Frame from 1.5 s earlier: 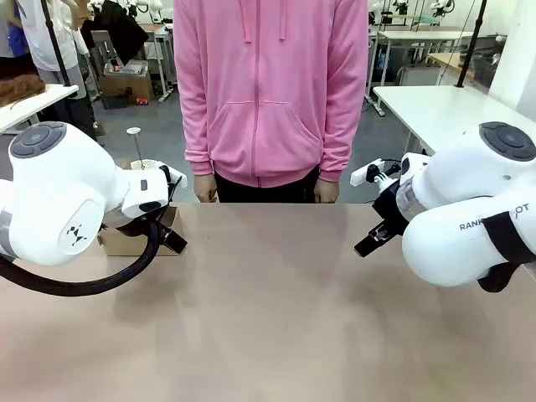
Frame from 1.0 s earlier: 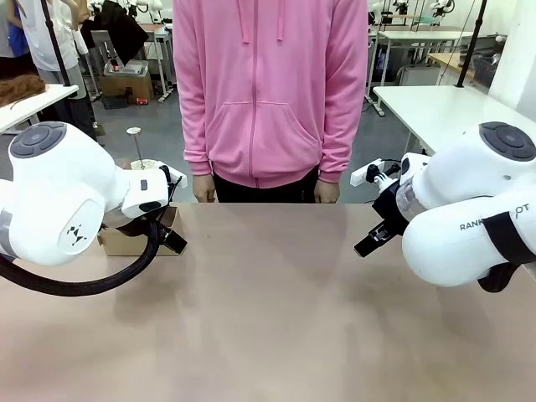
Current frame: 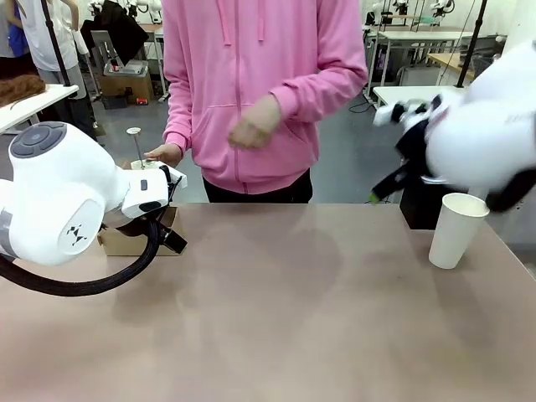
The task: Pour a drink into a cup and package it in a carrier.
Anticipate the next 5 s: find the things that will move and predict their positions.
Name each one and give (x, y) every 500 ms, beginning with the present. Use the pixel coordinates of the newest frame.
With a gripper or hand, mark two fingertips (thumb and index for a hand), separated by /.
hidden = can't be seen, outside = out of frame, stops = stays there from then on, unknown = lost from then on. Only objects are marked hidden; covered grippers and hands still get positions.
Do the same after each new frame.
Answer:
glass French press: (151, 188) (151, 188) (151, 188) (151, 188) (151, 188) (151, 188) (151, 188) (151, 188) (151, 188) (172, 167) (193, 145)
hand on the right: (234, 131)/(230, 143) (188, 139)/(180, 145) (142, 148)/(130, 146) (116, 156)/(102, 148) (123, 159)/(107, 155) (126, 166)/(110, 159) (130, 168)/(113, 161) (131, 168)/(115, 159) (131, 169)/(115, 157) (157, 140)/(142, 133) (184, 112)/(169, 110)
robot's right gripper: (403, 180)/(375, 195) (470, 144)/(463, 157) (473, 151)/(467, 165) (511, 161)/(508, 172) (515, 211)/(519, 225) (484, 226)/(486, 241) (482, 228)/(484, 242) (467, 228)/(468, 244) (461, 218)/(459, 233) (450, 218)/(449, 233) (438, 221)/(438, 237)

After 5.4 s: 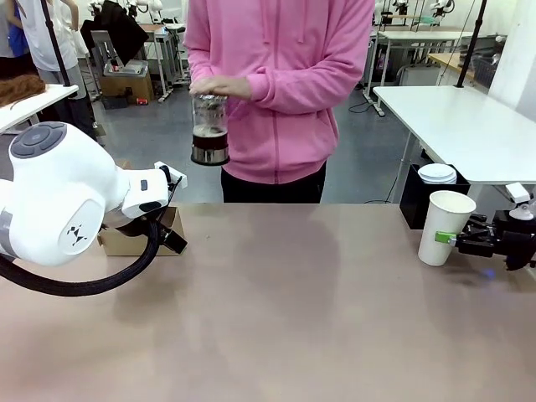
white paper cup: (445, 227) (445, 220) (423, 189) (337, 170) (314, 179) stops
glass French press: (210, 128) (222, 111) (220, 117) (214, 121) (242, 123) (264, 131) (275, 136) (277, 136) (279, 134) (283, 131) (286, 127)
hand on the left: (206, 95)/(204, 104) (210, 76)/(207, 90) (205, 80)/(203, 95) (204, 83)/(200, 100) (230, 86)/(228, 105) (258, 95)/(253, 111) (276, 101)/(271, 113) (284, 101)/(281, 113) (292, 99)/(289, 112) (302, 98)/(297, 110) (312, 97)/(306, 109)
hand on the right: (205, 89)/(190, 91) (218, 71)/(202, 69) (219, 76)/(203, 72) (224, 82)/(204, 75) (258, 84)/(243, 77) (276, 86)/(281, 94) (288, 92)/(301, 108) (292, 97)/(309, 115) (295, 98)/(314, 119) (301, 100)/(318, 123) (307, 102)/(322, 126)
robot's right gripper: (435, 221)/(436, 236) (436, 218)/(436, 233) (414, 181)/(406, 193) (334, 166)/(321, 174) (310, 176)/(297, 184) stops

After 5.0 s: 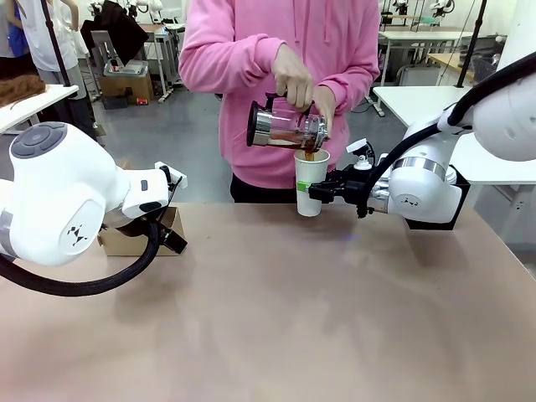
glass French press: (286, 127) (280, 139) (248, 147) (213, 162) (177, 177) (149, 189) stops
white plastic lid: (437, 172) (437, 172) (437, 172) (437, 172) (437, 172) (437, 171) (438, 170) (438, 168) (422, 166) (381, 163) (340, 160)
hand on the left: (312, 97)/(306, 109) (286, 103)/(277, 116) (232, 119)/(229, 133) (206, 135)/(206, 148) (180, 151)/(182, 162) (168, 166)/(172, 176) (213, 177)/(217, 189) (258, 188)/(261, 202) (287, 192)/(291, 210) (291, 183)/(298, 208) (295, 175)/(306, 206)
hand on the right: (307, 102)/(322, 126) (291, 94)/(308, 112) (255, 103)/(242, 105) (242, 107)/(232, 113) (229, 111)/(223, 121) (236, 118)/(232, 130) (320, 134)/(318, 146) (403, 150)/(403, 162) (432, 158)/(435, 172) (380, 156)/(387, 172) (328, 153)/(338, 172)

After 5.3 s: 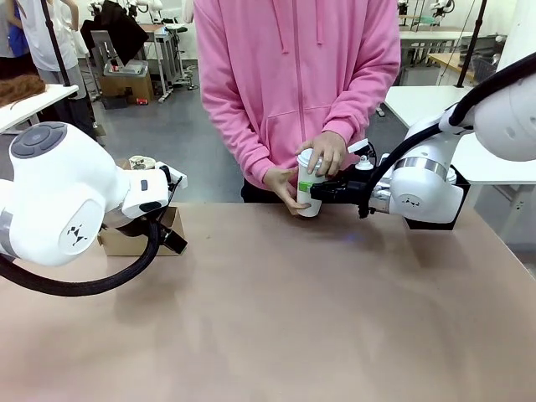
white paper cup: (312, 183) (312, 183) (311, 184) (311, 183) (317, 167) (340, 119) (355, 105) (369, 91) (380, 80) stops
glass French press: (149, 189) (149, 189) (149, 189) (149, 189) (157, 186) (201, 169) (271, 145) (341, 121) (397, 102) hidden hidden
white plastic lid: (315, 158) (314, 158) (314, 158) (314, 157) (321, 139) (346, 83) (362, 65) (377, 47) (389, 33) stops
hand on the left: (297, 170)/(310, 205) (297, 169)/(310, 204) (239, 169)/(247, 184) (156, 164)/(161, 173) (156, 154)/(162, 164) (189, 141)/(194, 153) outside outside outside outside outside
hand on the right: (297, 152)/(309, 172) (295, 154)/(306, 173) (334, 132)/(338, 148) (333, 168)/(338, 175) (334, 166)/(337, 174) (332, 167)/(331, 175) outside outside outside outside outside
robot's left gripper: (184, 251)/(156, 232) (184, 251)/(156, 232) (184, 251)/(156, 232) (184, 251)/(156, 232) (184, 251)/(156, 232) (184, 251)/(156, 232) (184, 251)/(156, 232) (184, 251)/(156, 232) (184, 251)/(156, 232) (173, 228)/(142, 211) (143, 161)/(99, 149)
robot's right gripper: (312, 177)/(299, 185) (312, 177)/(298, 186) (311, 178)/(298, 186) (311, 178)/(298, 186) (314, 165)/(301, 173) (347, 101)/(335, 107) (375, 72)/(363, 77) stops

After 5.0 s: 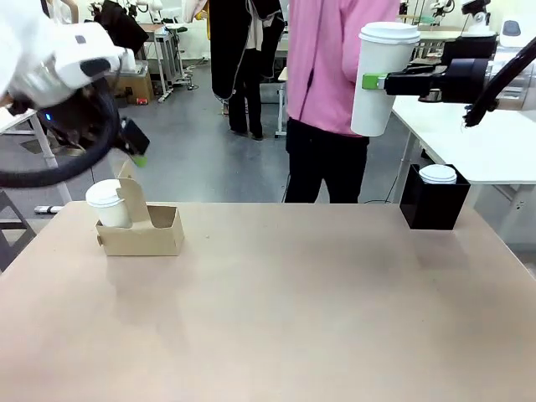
brown cardboard cup carrier: (140, 226) (140, 226) (140, 226) (140, 226) (140, 226) (140, 226) (160, 220) (180, 214) (222, 244) (260, 271) (269, 276)
white lidded paper cup: (114, 213) (114, 213) (114, 213) (114, 213) (114, 213) (114, 213) (131, 206) (148, 200) (192, 229) (233, 256) (243, 263)
robot's left gripper: (143, 161)/(99, 149) (144, 148)/(100, 145) (149, 163)/(107, 163) (137, 170)/(124, 170) (134, 173)/(129, 173) (133, 175)/(132, 175) (138, 170)/(138, 170) (164, 153)/(163, 153) (228, 186)/(227, 186) (263, 214)/(263, 214) (277, 227)/(276, 227)

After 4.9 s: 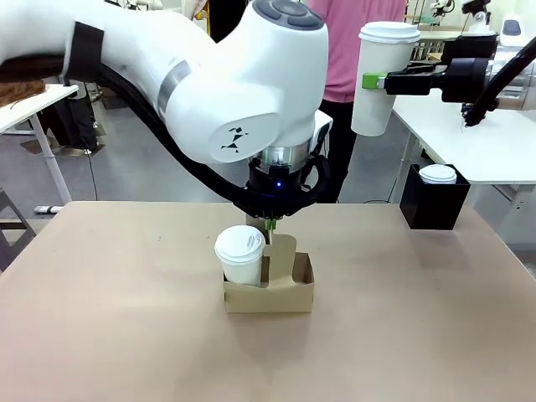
white paper cup: (380, 80) (380, 80) (380, 80) (362, 115) (345, 162) (342, 177) (330, 191) (310, 213) (303, 230) (301, 245) (298, 258)
white plastic lid: (389, 33) (389, 33) (389, 33) (369, 71) (353, 123) (347, 140) (337, 151) (313, 175) (305, 196) (302, 214) (300, 231)
hand on the left: outside outside outside outside (234, 120)/(231, 126) (231, 132)/(228, 138) (210, 154)/(206, 160) (214, 162)/(210, 168) (230, 171)/(226, 177) (231, 184)/(226, 190) (219, 200)/(214, 206)
hand on the right: outside outside (325, 111)/(328, 118) (320, 121)/(320, 127) (317, 136)/(317, 142) (314, 139)/(315, 146) (298, 146)/(296, 153) (310, 156)/(310, 164) (325, 176)/(324, 183) (329, 187)/(326, 193) (326, 191)/(322, 198)
robot's left gripper: (276, 226)/(275, 226) (278, 227)/(277, 227) (294, 222)/(260, 223) (277, 184)/(230, 180) (181, 185)/(147, 169) (171, 191)/(141, 173) (157, 197)/(132, 179) (132, 219)/(118, 197) stops
robot's right gripper: (376, 74)/(363, 80) (376, 74)/(363, 80) (376, 74)/(363, 80) (354, 108)/(349, 115) (331, 155)/(339, 171) (330, 166)/(337, 183) (313, 181)/(328, 196) (290, 203)/(305, 218) (287, 221)/(300, 240) (284, 236)/(297, 256) (283, 251)/(297, 274)

